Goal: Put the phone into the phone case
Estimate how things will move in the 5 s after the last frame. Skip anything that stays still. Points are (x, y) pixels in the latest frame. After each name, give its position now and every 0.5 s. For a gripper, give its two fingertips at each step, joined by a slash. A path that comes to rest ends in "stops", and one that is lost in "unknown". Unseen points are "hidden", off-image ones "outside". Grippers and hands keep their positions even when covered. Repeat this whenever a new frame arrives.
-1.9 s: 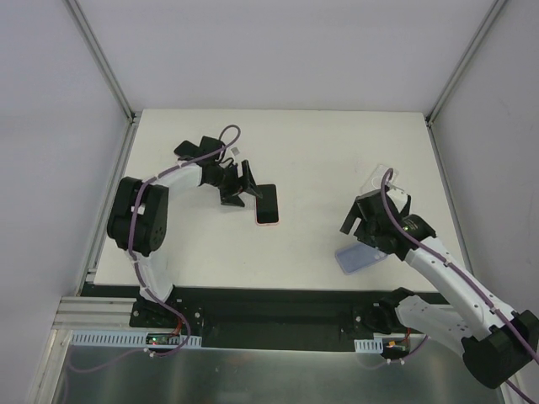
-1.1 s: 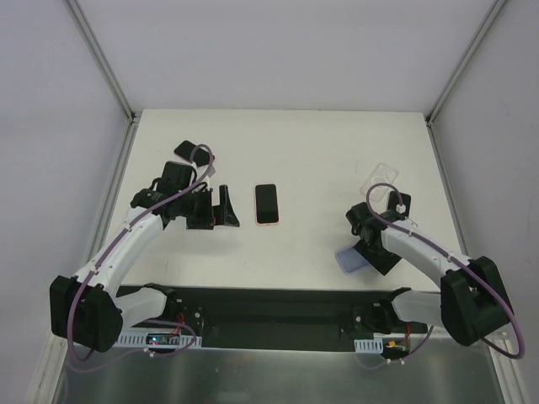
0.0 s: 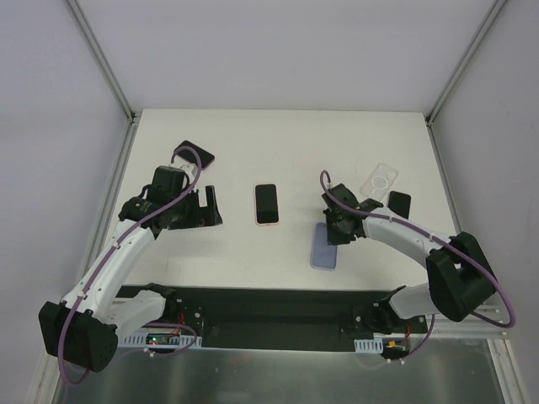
black phone with silver edge: (398, 212) (398, 212) (398, 212) (398, 212) (398, 212) (398, 212) (397, 212) (395, 213) (385, 221) (355, 231) (335, 236)
robot's right gripper: (330, 243)/(333, 243) (345, 204)/(374, 205) (380, 201)/(408, 204) (382, 208)/(410, 211) (384, 209)/(411, 211) (384, 209)/(411, 212) (384, 209)/(409, 211) (386, 210)/(407, 212) (376, 217)/(397, 220) (344, 223)/(364, 227) (325, 228)/(345, 231)

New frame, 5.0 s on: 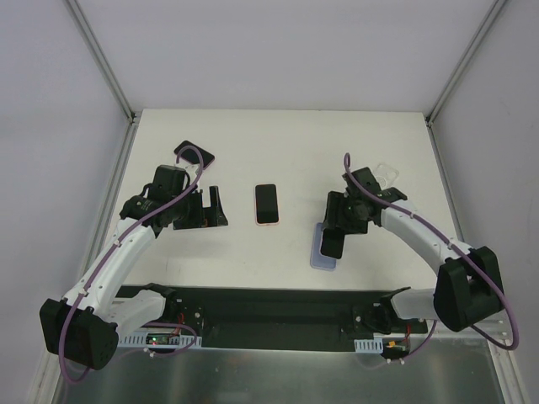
lavender phone case: (325, 246) (325, 246) (326, 246) (327, 247) (328, 247) (326, 248) (323, 250) (314, 254) stops
black phone with silver edge: (334, 237) (328, 242) (328, 244) (328, 246) (328, 247) (326, 247) (323, 249) (314, 253) stops
robot's left gripper: (200, 224)/(227, 222) (200, 224)/(227, 222) (199, 224)/(227, 222) (199, 224)/(227, 222) (199, 224)/(227, 222) (199, 224)/(227, 222) (199, 224)/(226, 222) (214, 229)/(239, 227) (242, 233)/(263, 230) (284, 239)/(292, 238) (296, 243)/(302, 242)
robot's right gripper: (324, 228)/(344, 232) (318, 234)/(338, 237) (317, 236)/(338, 238) (319, 239)/(340, 240) (316, 243)/(343, 241) (316, 254)/(340, 251) (315, 257)/(336, 252) (303, 265)/(329, 258) (311, 254)/(331, 252) (321, 250)/(333, 252) (321, 251)/(334, 255)

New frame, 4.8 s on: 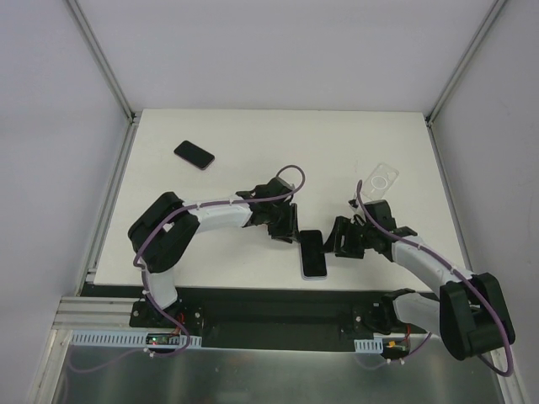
lavender phone case: (313, 254) (313, 254) (313, 255) (312, 255) (311, 248) (309, 237) (305, 225) (298, 230) (296, 231) (292, 234) (289, 239)
black phone with silver edge: (313, 253) (313, 253) (313, 254) (312, 254) (311, 248) (309, 236) (305, 225) (298, 230) (296, 231) (292, 234) (289, 239)
robot's left gripper: (294, 241)/(300, 240) (299, 243)/(303, 243) (301, 244)/(304, 244) (301, 244)/(304, 244) (302, 245)/(306, 244) (296, 251)/(306, 249) (281, 238)/(294, 238) (286, 245)/(290, 246) (288, 246)/(288, 246) (284, 245)/(286, 246) (286, 236)/(287, 237)
robot's right gripper: (322, 250)/(335, 253) (316, 248)/(329, 253) (313, 245)/(323, 253) (316, 244)/(322, 251) (315, 247)/(320, 252) (314, 247)/(315, 248) (309, 220)/(310, 221) (302, 225)/(302, 225) (299, 224)/(300, 225) (297, 224)/(297, 224) (292, 234)/(293, 234)

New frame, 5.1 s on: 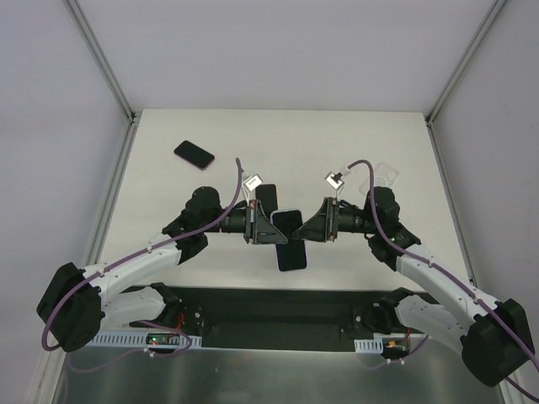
lavender phone case: (289, 241) (287, 247) (288, 251) (288, 255) (289, 257) (288, 254) (291, 247) (299, 228) (296, 210) (293, 201) (295, 201)
black phone with silver edge: (289, 241) (287, 247) (288, 251) (288, 255) (289, 257) (287, 254) (290, 246) (299, 228) (296, 209) (292, 200) (295, 200)
robot's left gripper: (286, 237)/(287, 237) (285, 244)/(285, 244) (283, 246)/(284, 247) (277, 238)/(279, 240) (279, 238)/(279, 238) (276, 235)/(277, 235) (269, 234)/(278, 236) (244, 233)/(265, 235) (225, 230)/(249, 235) stops
robot's right gripper: (292, 234)/(293, 233) (289, 225)/(291, 223) (290, 226)/(290, 225) (291, 232)/(291, 231) (292, 233)/(292, 233) (291, 231)/(292, 230) (295, 224)/(296, 224) (303, 208)/(305, 208) (299, 190)/(301, 190) (296, 182)/(297, 183) (300, 181)/(304, 183)

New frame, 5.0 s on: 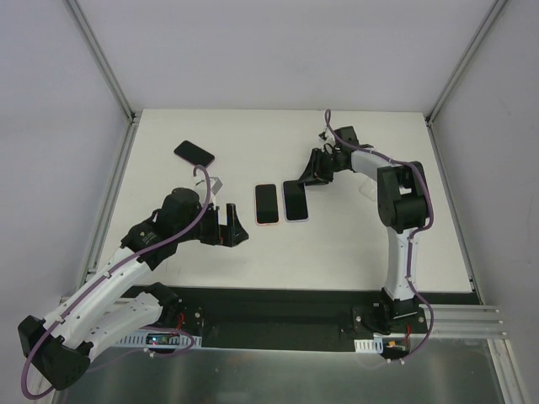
black phone with purple edge: (195, 155) (195, 155) (195, 155) (195, 155) (195, 155) (195, 155) (196, 156) (207, 165) (225, 178) (227, 181) (230, 183)
robot's left gripper: (222, 230)/(247, 234) (210, 225)/(238, 224) (191, 207)/(218, 194) (179, 175)/(199, 157) (184, 157)/(202, 139) (175, 139)/(194, 125) (176, 136)/(192, 121) (187, 158)/(203, 142) (200, 170)/(222, 162) (213, 168)/(231, 163) (219, 179)/(237, 174)
robot's right gripper: (300, 181)/(305, 183) (302, 172)/(315, 177) (307, 194)/(328, 195) (319, 217)/(342, 215) (327, 210)/(354, 212) (331, 194)/(358, 202) (329, 194)/(357, 201) (332, 198)/(359, 204) (333, 201)/(360, 206) (340, 199)/(369, 205) (389, 182)/(404, 188)

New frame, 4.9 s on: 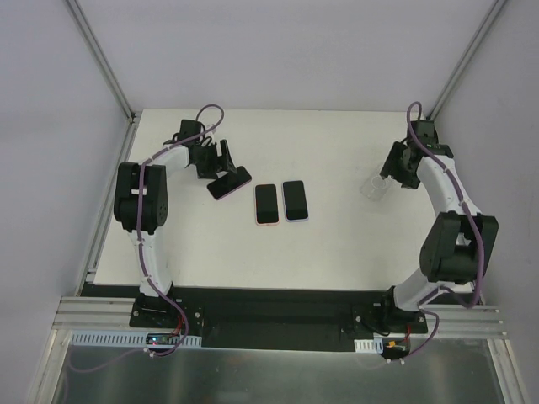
black phone with purple edge: (229, 183) (233, 188) (234, 189) (234, 189) (234, 189) (233, 189) (232, 189) (233, 203) (233, 218) (237, 229) (238, 233)
clear phone case: (379, 182) (379, 182) (375, 184) (366, 198) (357, 227) (356, 229) (356, 229) stops
robot's left gripper: (219, 177)/(236, 172) (217, 195)/(236, 188) (205, 195)/(227, 187) (199, 198)/(226, 190) (211, 196)/(238, 198) (216, 196)/(242, 201) (220, 196)/(240, 201) (220, 208)/(240, 210) (223, 229)/(241, 228) (227, 242)/(244, 239) (229, 246)/(246, 242)
robot's right gripper: (386, 178)/(402, 185) (392, 185)/(404, 191) (387, 190)/(392, 192) (375, 207)/(375, 207) (371, 227)/(372, 227) (362, 229)/(372, 229) (359, 224)/(380, 227) (352, 230)/(368, 235) (337, 215)/(353, 222) (259, 223)/(273, 229) (244, 223)/(255, 228)

